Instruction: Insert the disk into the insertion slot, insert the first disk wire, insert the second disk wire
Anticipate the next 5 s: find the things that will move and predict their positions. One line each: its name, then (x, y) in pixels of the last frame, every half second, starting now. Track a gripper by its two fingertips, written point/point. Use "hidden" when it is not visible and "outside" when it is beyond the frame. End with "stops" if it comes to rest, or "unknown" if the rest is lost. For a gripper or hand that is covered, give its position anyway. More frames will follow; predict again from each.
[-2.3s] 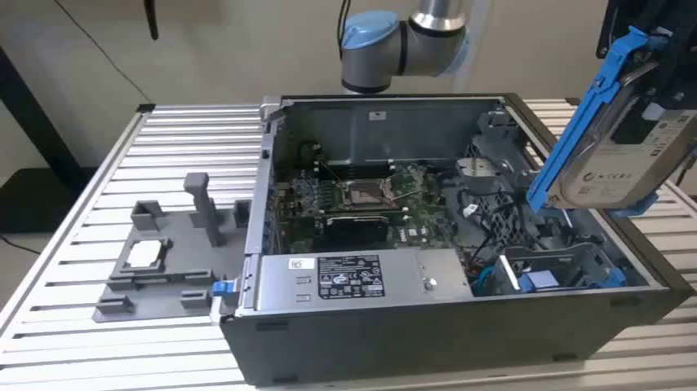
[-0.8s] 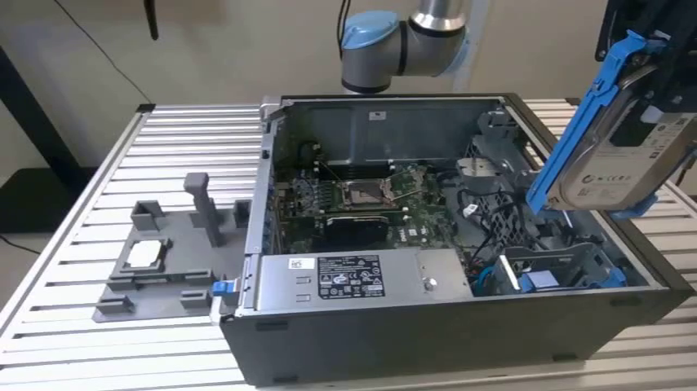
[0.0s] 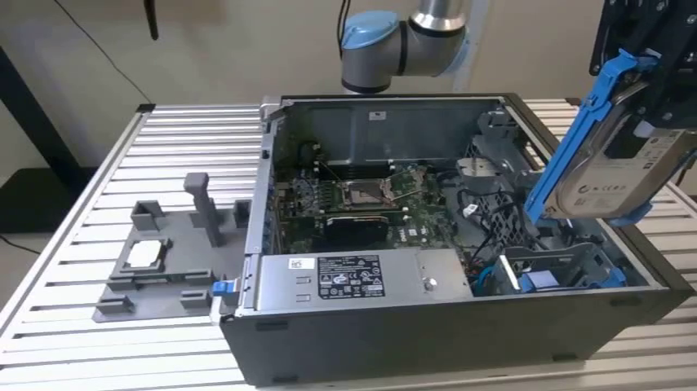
hard disk in blue caddy: (625, 150) (622, 157) (619, 162) (619, 163) (617, 166) (611, 173) (606, 179) (601, 185) (597, 191) (594, 197) (591, 201)
gripper: (598, 139)/(615, 155) (595, 146)/(612, 162) (593, 152)/(609, 168) (593, 153)/(609, 169) (592, 155)/(607, 171) (588, 161)/(603, 177) (583, 169)/(598, 185) (578, 175)/(592, 192) (575, 179)/(589, 196) (573, 185)/(586, 202) (570, 191)/(583, 208)

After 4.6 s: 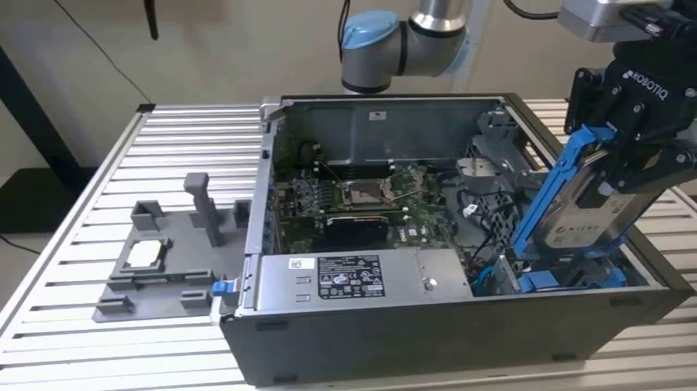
hard disk in blue caddy: (594, 198) (591, 202) (589, 206) (587, 209) (586, 211) (583, 215) (580, 220) (576, 226) (572, 231) (569, 238) (564, 247)
gripper: (573, 187)/(586, 203) (570, 192)/(582, 208) (568, 195)/(580, 212) (566, 197)/(578, 214) (566, 199)/(578, 216) (564, 202)/(576, 219) (560, 208)/(572, 225) (556, 214)/(568, 231) (552, 220)/(564, 237) (549, 226)/(560, 243) (546, 231)/(556, 247)

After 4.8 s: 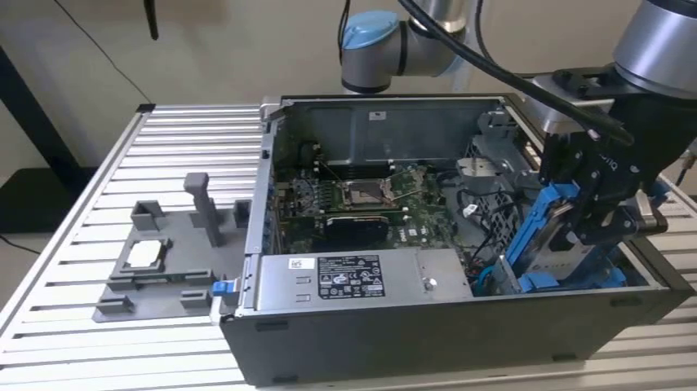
hard disk in blue caddy: (567, 241) (559, 257) (551, 272) (544, 285) stops
gripper: (547, 229)/(557, 246) (545, 231)/(556, 248) (545, 221)/(563, 249) (549, 212)/(568, 240) (553, 204)/(572, 231) (560, 198)/(579, 225) (565, 194)/(585, 221) (569, 192)/(590, 218) (571, 191)/(594, 216) stops

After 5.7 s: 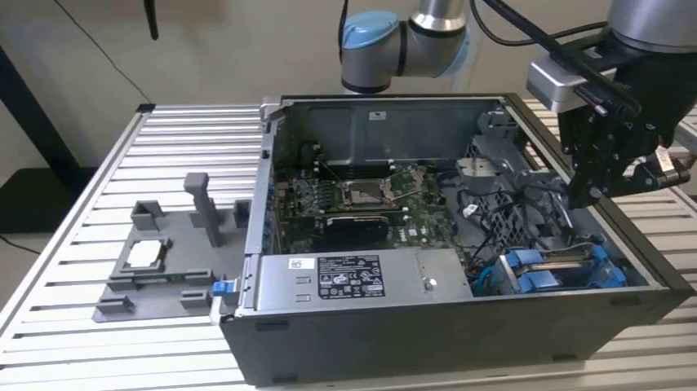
gripper: (577, 196)/(583, 203) (576, 196)/(582, 203) (577, 198)/(583, 204) (577, 199)/(583, 205) (570, 201)/(576, 207) (568, 202)/(574, 209) (571, 202)/(576, 209) (577, 205)/(582, 211) (575, 209)/(581, 215) (575, 213)/(580, 220) (574, 220)/(579, 227)

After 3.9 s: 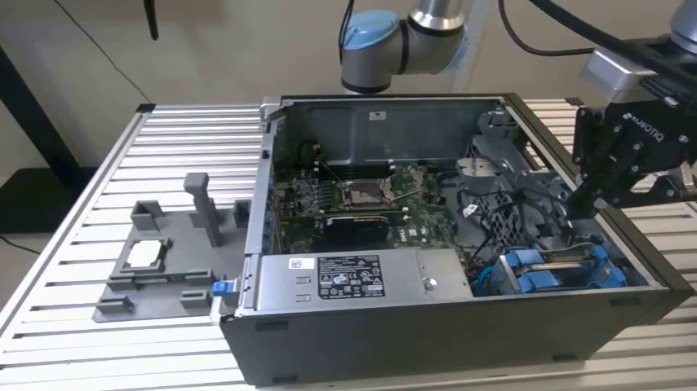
gripper: (576, 208)/(581, 215) (574, 212)/(580, 218) (574, 219)/(579, 226) (573, 223)/(578, 230) (572, 226)/(577, 233) (572, 231)/(577, 238) (573, 235)/(578, 242) (573, 236)/(578, 243) (574, 238)/(579, 245) stops

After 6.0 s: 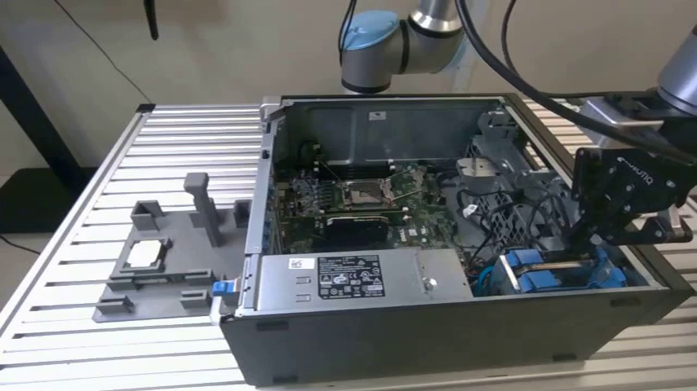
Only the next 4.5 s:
gripper: (574, 243)/(579, 250) (573, 245)/(578, 252) (573, 242)/(579, 252) (575, 236)/(584, 249) (578, 231)/(587, 244) (579, 227)/(589, 239) (577, 222)/(586, 234) (576, 214)/(586, 226) (576, 204)/(586, 215) (575, 194)/(584, 205)

